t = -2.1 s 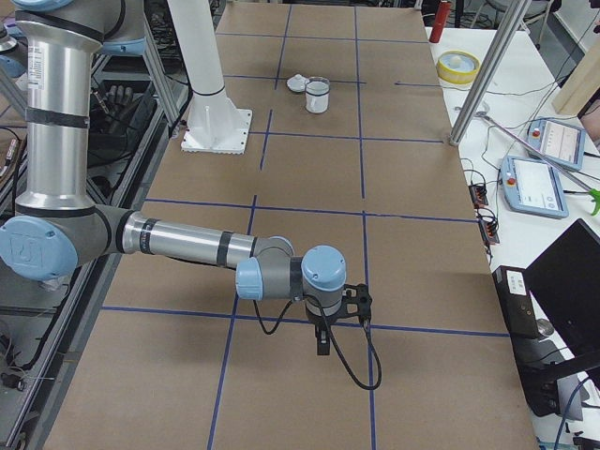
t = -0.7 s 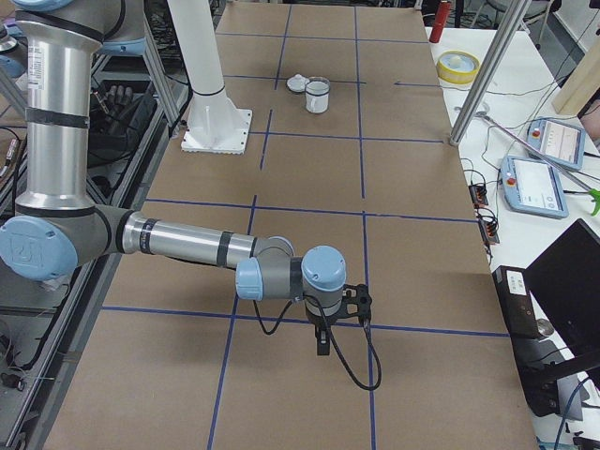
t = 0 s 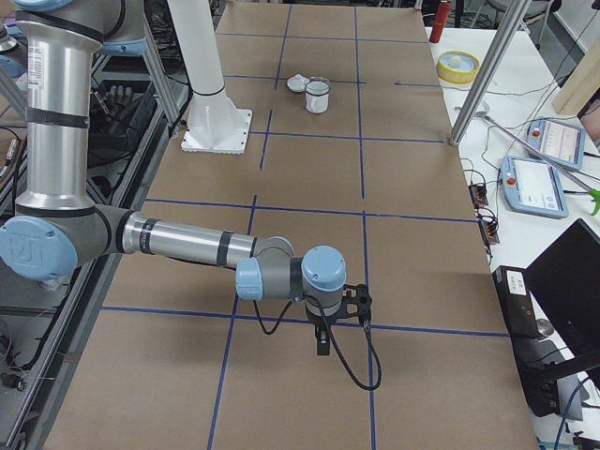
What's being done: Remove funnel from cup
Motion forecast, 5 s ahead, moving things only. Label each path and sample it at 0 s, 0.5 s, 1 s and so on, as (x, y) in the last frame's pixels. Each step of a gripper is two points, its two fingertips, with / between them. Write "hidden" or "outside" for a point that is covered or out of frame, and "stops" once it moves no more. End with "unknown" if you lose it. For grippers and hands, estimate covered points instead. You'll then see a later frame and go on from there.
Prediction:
clear funnel: (319, 86) (319, 86) (319, 86) (319, 86) (319, 86) (319, 86) (319, 85) (318, 81) (326, 75) (344, 71) (370, 79)
robot's left gripper: (335, 2)/(338, 9) (331, 32)/(337, 39) (322, 60)/(329, 69) (321, 79)/(327, 89) (318, 90)/(323, 99) (317, 94)/(321, 101) (316, 97)/(318, 101) (318, 96)/(318, 97) (325, 77)/(326, 77) (349, 76)/(350, 77) (382, 82)/(383, 82)

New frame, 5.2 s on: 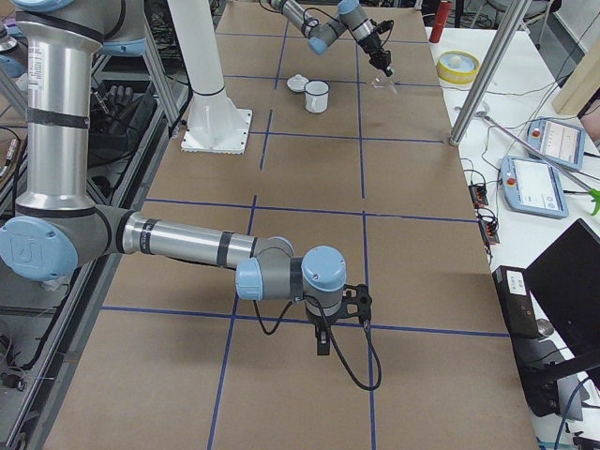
clear funnel: (383, 82) (382, 87) (380, 92) stops
robot's left gripper: (390, 81)/(390, 80) (387, 86)/(387, 86) (383, 90)/(384, 90) (383, 92)/(383, 92) (379, 93)/(386, 89) (363, 90)/(373, 86) (332, 70)/(341, 73) (307, 71)/(315, 78) (296, 79)/(303, 87) stops

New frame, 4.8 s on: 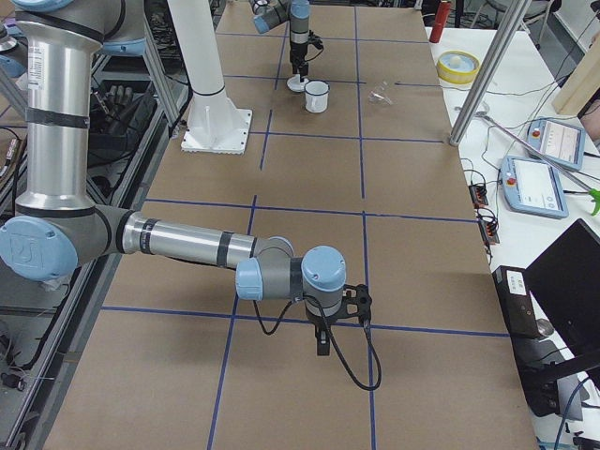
white lid with knob: (298, 83) (300, 77) (302, 72) (309, 73) (317, 77) (320, 80) (319, 82) stops
robot's left gripper: (295, 80)/(301, 88) (297, 83)/(299, 86) (300, 72)/(303, 75) (311, 66)/(315, 69) (317, 76)/(321, 80) (317, 80)/(321, 84) stops

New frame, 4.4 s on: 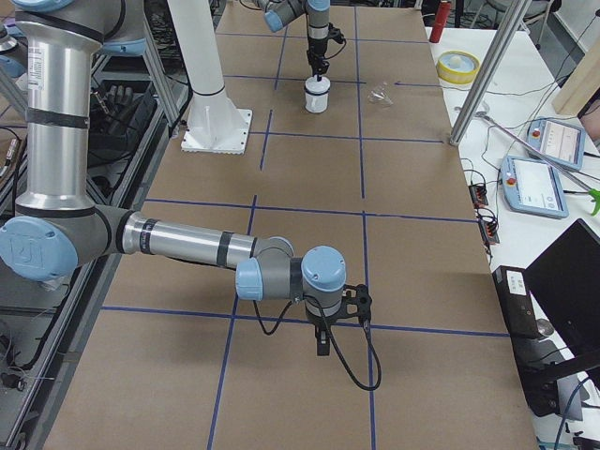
robot's left gripper: (315, 83)/(319, 86) (314, 83)/(318, 86) (313, 83)/(317, 87) (313, 83)/(317, 87) (310, 81)/(319, 89) (317, 67)/(323, 77) (337, 27)/(339, 36) outside outside outside outside

